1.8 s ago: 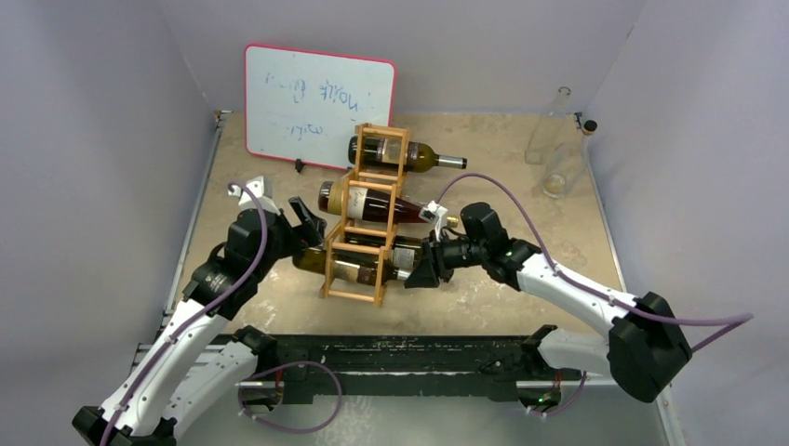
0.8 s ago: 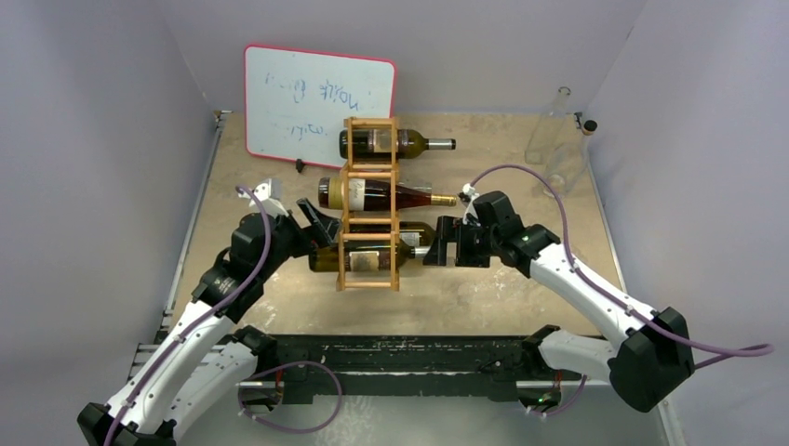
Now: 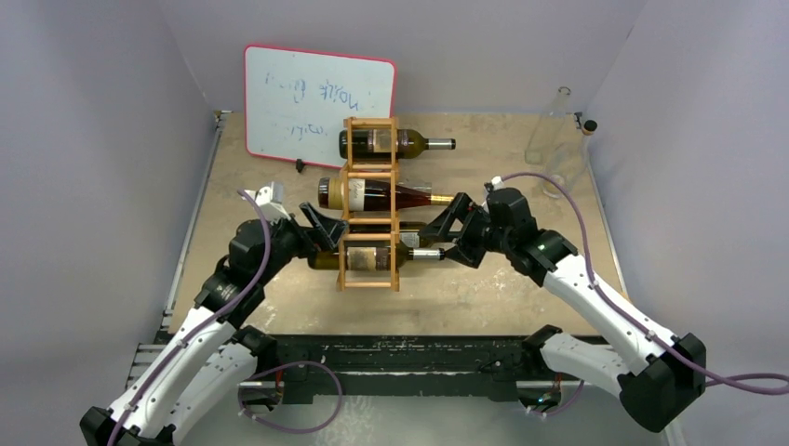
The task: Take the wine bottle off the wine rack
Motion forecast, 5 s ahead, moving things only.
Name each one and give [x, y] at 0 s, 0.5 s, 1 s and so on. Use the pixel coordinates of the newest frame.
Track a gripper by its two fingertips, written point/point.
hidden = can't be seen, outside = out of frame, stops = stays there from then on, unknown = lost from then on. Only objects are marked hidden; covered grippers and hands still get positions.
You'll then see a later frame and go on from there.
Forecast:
green wine bottle with brown label: [367, 257] [363, 257] [359, 256] [372, 259] [387, 255] [388, 255] [391, 254] [393, 254] [399, 253] [418, 251] [431, 249]
robot's left gripper: [320, 229]/[347, 223] [312, 228]/[340, 221] [286, 234]/[318, 222] [318, 246]/[340, 237] [331, 251]/[350, 243] [319, 247]/[346, 240] [339, 202]/[364, 211] [397, 220]/[408, 241] [395, 232]/[400, 244] stops
robot's right gripper: [420, 233]/[443, 252] [417, 238]/[435, 268] [427, 248]/[450, 276] [416, 252]/[433, 281] [423, 238]/[437, 263] [429, 241]/[436, 259] [433, 237]/[437, 250] [435, 237]/[438, 249] [436, 236]/[439, 248] [462, 234]/[465, 244] [473, 217]/[479, 225]

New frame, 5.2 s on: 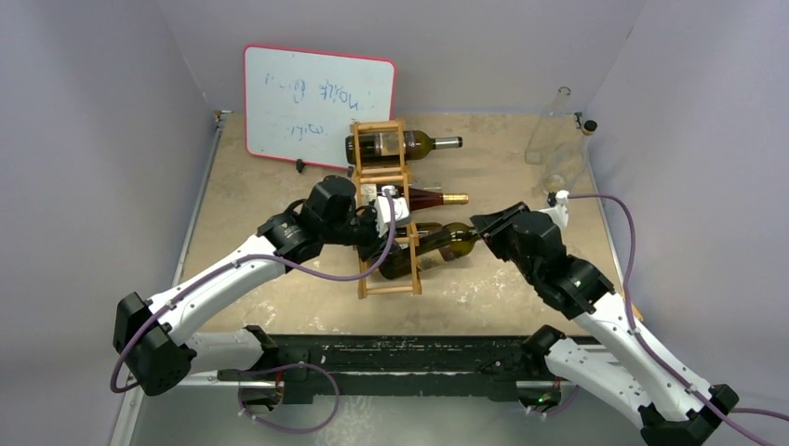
green wine bottle with brown label: [435, 248] [444, 251] [457, 252] [492, 255] [507, 238] [527, 221] [553, 206] [576, 203] [587, 200] [586, 195] [585, 194]
robot's left gripper: [398, 239]/[400, 246] [403, 244]/[404, 250] [403, 244]/[405, 250] [403, 242]/[404, 248] [398, 230]/[404, 247] [391, 219]/[404, 247] [386, 179]/[409, 214] [324, 156]/[366, 177] [281, 166]/[328, 172] stops
robot's right gripper: [476, 218]/[482, 225] [484, 223]/[490, 231] [501, 226]/[505, 236] [536, 237]/[542, 245] [536, 204]/[548, 209] [537, 178]/[550, 182] [573, 164]/[584, 170] [609, 168]/[618, 176] [620, 170]/[629, 178] [619, 164]/[627, 172] [611, 153]/[632, 173]

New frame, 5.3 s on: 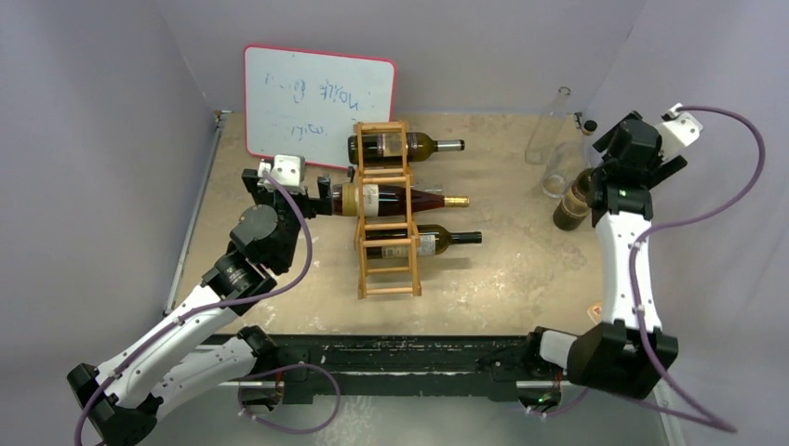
red wine bottle with gold foil: [392, 201] [392, 201] [392, 201] [392, 201] [387, 202] [378, 204] stops
green wine bottle with silver foil: [399, 148] [399, 148] [399, 148] [399, 148] [390, 149] [375, 151] stops
robot's left gripper: [279, 168]/[326, 173] [286, 169]/[332, 177] [292, 171]/[337, 180] [294, 173]/[338, 182] [296, 174]/[340, 183] [302, 175]/[345, 186] [351, 178]/[386, 202] [384, 198]/[409, 227] [391, 200]/[412, 232] [395, 226]/[406, 255] [392, 229]/[400, 250]
robot's right gripper: [621, 140]/[649, 167] [527, 128]/[560, 141] [420, 155]/[442, 157] [391, 173]/[411, 174] [380, 176]/[396, 175] [386, 173]/[413, 176] [422, 168]/[448, 191] [420, 176]/[439, 201] [411, 182]/[425, 206] [413, 185]/[423, 205] [416, 189]/[420, 200]

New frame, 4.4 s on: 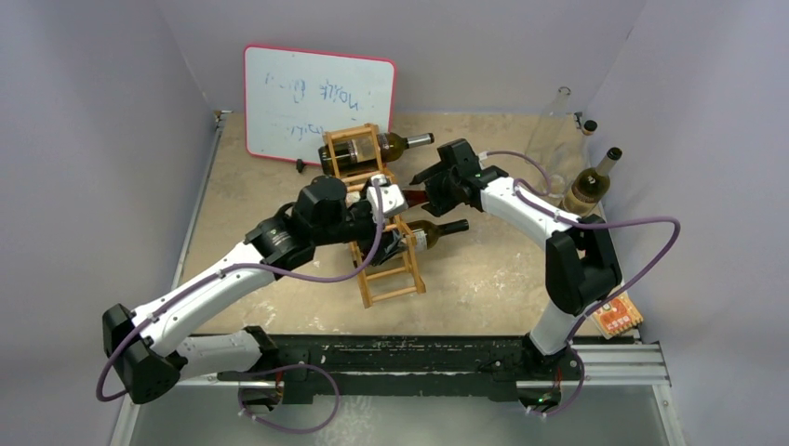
red wine bottle with gold foil: [376, 205] [378, 204] [387, 200] [405, 195] [421, 190] [436, 185] [458, 177] [485, 163] [497, 150] [517, 147] [532, 143]
robot's left gripper: [395, 215]/[408, 246] [392, 229]/[401, 252] [395, 236]/[400, 249] [395, 237]/[400, 249] [395, 237]/[400, 249] [395, 237]/[400, 249] [395, 237]/[400, 249] [395, 235]/[400, 247] [395, 235]/[400, 247] [391, 226]/[400, 247] [389, 223]/[400, 247]
robot's right gripper: [412, 184]/[423, 205] [415, 188]/[421, 202] [424, 190]/[427, 201] [448, 176]/[451, 186] [461, 167]/[464, 176] [478, 159]/[481, 168] [497, 147]/[501, 157] [521, 137]/[528, 146] [528, 111]/[539, 117] [544, 107]/[556, 110] [541, 100]/[552, 102]

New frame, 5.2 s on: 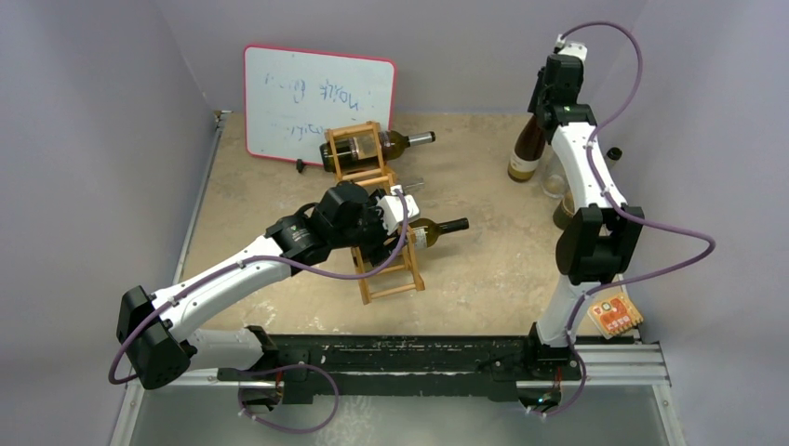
green wine bottle with white label: [406, 239] [406, 239] [406, 239] [406, 239] [406, 239] [406, 239] [406, 239] [406, 239] [408, 239] [420, 237] [445, 229]
robot's right gripper: [540, 100]/[551, 102] [544, 62]/[581, 73] [527, 88]/[568, 95] [486, 176]/[515, 186] [453, 193]/[472, 216] [461, 201]/[479, 227] [452, 212]/[463, 237] [436, 216]/[442, 231] [441, 223]/[443, 232] [456, 221]/[457, 230] [485, 214]/[487, 223]

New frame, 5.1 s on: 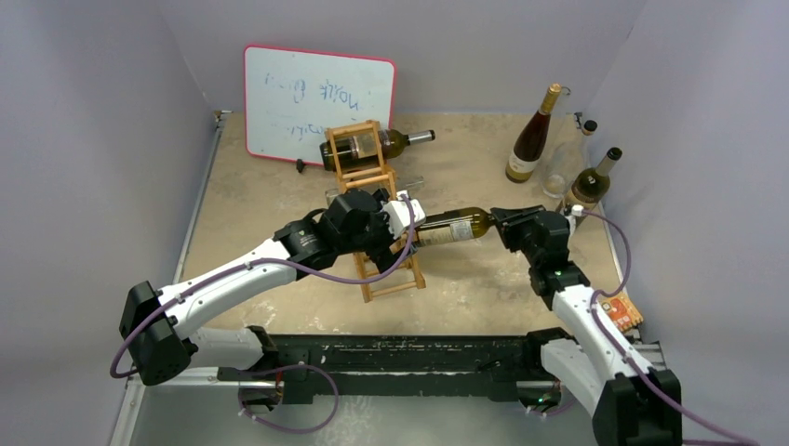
green wine bottle with white label: [451, 227] [484, 218] [502, 204] [520, 191] [533, 181] [534, 176] stops
robot's left gripper: [389, 219]/[407, 255] [389, 219]/[407, 255] [389, 219]/[407, 255] [389, 220]/[407, 255] [389, 220]/[407, 256] [389, 220]/[407, 256] [389, 220]/[407, 256] [385, 214]/[405, 252] [365, 184]/[396, 219] [325, 131]/[370, 146] [316, 141]/[359, 153]
robot's right gripper: [493, 210]/[496, 218] [521, 193]/[528, 200] [542, 157]/[553, 162] [547, 139]/[560, 141] [538, 143]/[550, 145] [541, 139]/[552, 141] [538, 127]/[564, 136] [536, 129]/[576, 142] [492, 165]/[526, 169] [430, 208]/[460, 207] [392, 239]/[421, 234]

